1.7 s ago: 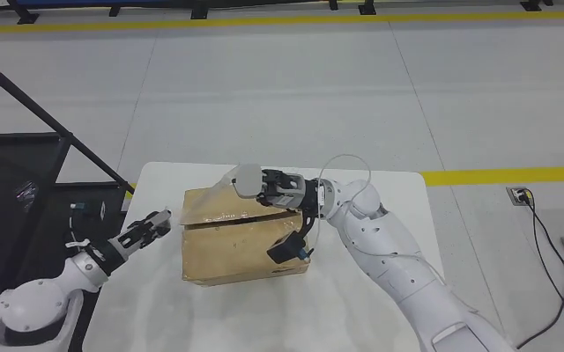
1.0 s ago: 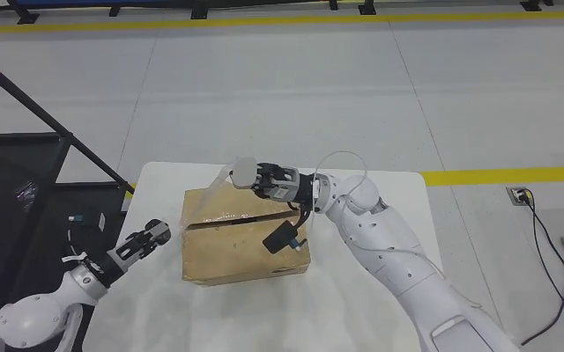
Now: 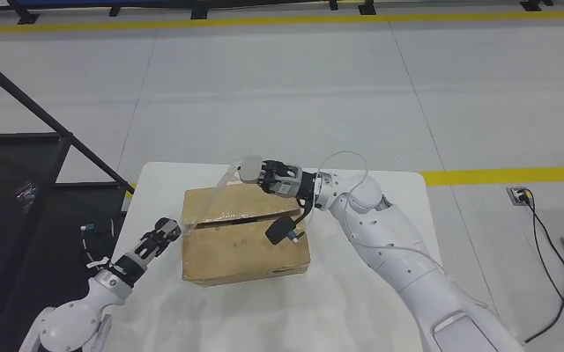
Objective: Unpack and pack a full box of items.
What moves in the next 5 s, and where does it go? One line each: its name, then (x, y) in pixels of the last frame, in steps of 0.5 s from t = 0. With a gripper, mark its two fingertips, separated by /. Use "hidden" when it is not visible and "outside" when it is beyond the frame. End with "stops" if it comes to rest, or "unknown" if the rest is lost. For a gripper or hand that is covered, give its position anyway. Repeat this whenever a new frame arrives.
clear packing tape strip: (211, 197) (215, 198) (218, 198) (219, 196) (220, 194) (223, 193) (227, 194) (228, 195) (229, 197) (230, 199) (231, 207)
robot's left gripper: (176, 220)/(176, 220) (180, 224)/(180, 224) (179, 228)/(180, 226) (172, 231)/(175, 223) (169, 227)/(170, 219) (169, 224)/(169, 217) (172, 221)/(169, 213) (176, 229)/(178, 220) (180, 222)/(180, 221) (171, 217)/(171, 217) (173, 216)/(173, 216)
robot's right gripper: (238, 169)/(238, 169) (244, 168)/(244, 167) (249, 167)/(249, 167) (253, 166)/(253, 166) (256, 169)/(257, 169) (267, 166)/(267, 165) (271, 169)/(271, 169) (271, 170)/(272, 170) (269, 174)/(269, 174) (271, 180)/(272, 180) (274, 197)/(274, 197)

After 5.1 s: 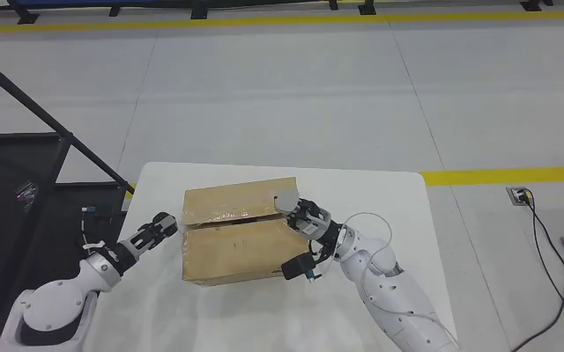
robot's left gripper: (174, 216)/(175, 216) (173, 220)/(173, 220) (174, 219)/(177, 215) (166, 224)/(173, 209) (158, 211)/(155, 199) (185, 217)/(183, 202) (191, 212)/(191, 194) (191, 212)/(191, 194) (190, 213)/(189, 194) (189, 213)/(187, 193) (192, 217)/(190, 197)
robot's right gripper: (274, 197)/(275, 197) (278, 202)/(278, 202) (280, 209)/(281, 209) (285, 209)/(285, 208) (285, 210)/(285, 209) (283, 212)/(284, 211) (283, 213)/(283, 213) (278, 210)/(278, 210) (266, 206)/(266, 205) (273, 204)/(274, 203) (288, 200)/(288, 200)

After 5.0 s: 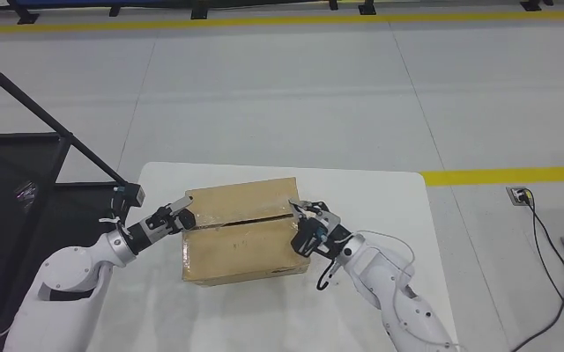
clear packing tape strip: (238, 217) (239, 221) (241, 222) (242, 222) (242, 225) (243, 230) (243, 232) (244, 232) (244, 232) (243, 232) (244, 227)
robot's right gripper: (288, 200)/(288, 200) (287, 218)/(300, 199) (293, 219)/(311, 195) (285, 217)/(332, 169) (285, 217)/(332, 169) (294, 215)/(345, 170) (267, 260)/(293, 201) (279, 261)/(308, 203) (287, 252)/(315, 202) (289, 247)/(305, 212) (296, 223)/(296, 222)

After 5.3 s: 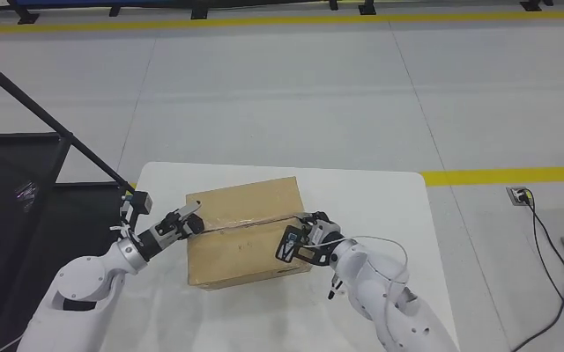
brown cardboard box: (247, 233) (250, 233) (252, 233) (252, 233) (253, 233) (254, 233) (256, 233) (259, 233) (261, 233) (266, 234) (266, 234)
clear packing tape strip: (244, 224) (247, 222) (248, 221) (249, 221) (250, 219) (251, 220) (253, 221) (256, 223) (258, 224) stops
robot's left gripper: (199, 222)/(197, 202) (198, 222)/(196, 202) (195, 218)/(191, 198) (209, 215)/(213, 198) (223, 210)/(233, 195) (228, 216)/(237, 202) (229, 220)/(239, 205) stops
robot's right gripper: (297, 214)/(297, 213) (296, 204)/(296, 204) (300, 207)/(300, 206) (302, 207)/(302, 206) (303, 207)/(303, 207) (303, 207)/(303, 206) (299, 217)/(307, 198) (310, 217)/(325, 192) (314, 216)/(352, 175) (299, 212)/(347, 173) (281, 222)/(318, 182)

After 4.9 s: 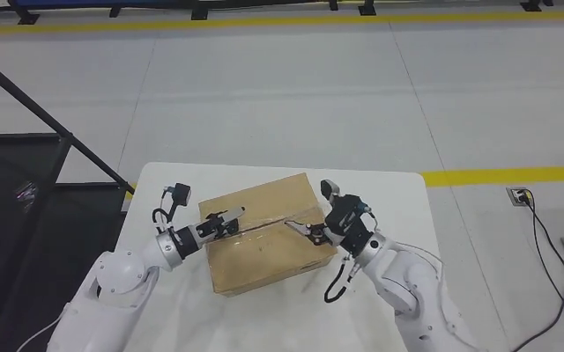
robot's left gripper: (234, 219)/(242, 208) (223, 228)/(228, 217) (224, 230)/(230, 218) (226, 231)/(231, 219) (225, 230)/(231, 218) (224, 230)/(229, 218) (228, 231)/(234, 220) stops
robot's right gripper: (285, 225)/(325, 181) (275, 217)/(309, 184) (263, 203)/(290, 193) (254, 227)/(271, 225) (283, 224)/(299, 220) (286, 207)/(311, 200) (335, 213)/(344, 222) (321, 213)/(330, 222) (325, 209)/(325, 209) (332, 199)/(332, 199) (326, 198)/(326, 198)

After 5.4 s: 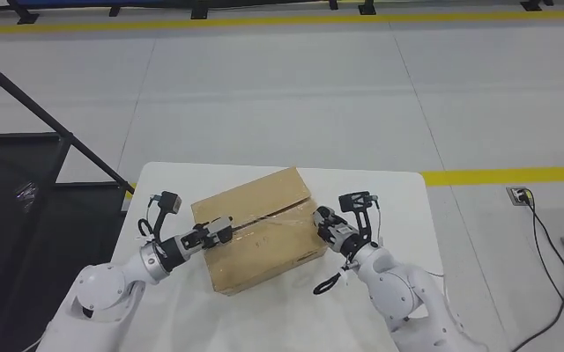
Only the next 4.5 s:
robot's left gripper: (228, 227)/(229, 218) (219, 231)/(219, 222) (230, 224)/(232, 213) (242, 212)/(247, 197) (250, 211)/(258, 196) (258, 218)/(269, 202) stops
robot's right gripper: (313, 212)/(313, 212) (324, 191)/(325, 191) (318, 181)/(319, 181) (320, 185)/(320, 185) (325, 185)/(325, 185) (323, 187)/(325, 187) (316, 182)/(353, 188) (299, 185)/(319, 189) (281, 205)/(281, 205) (282, 206)/(282, 206)

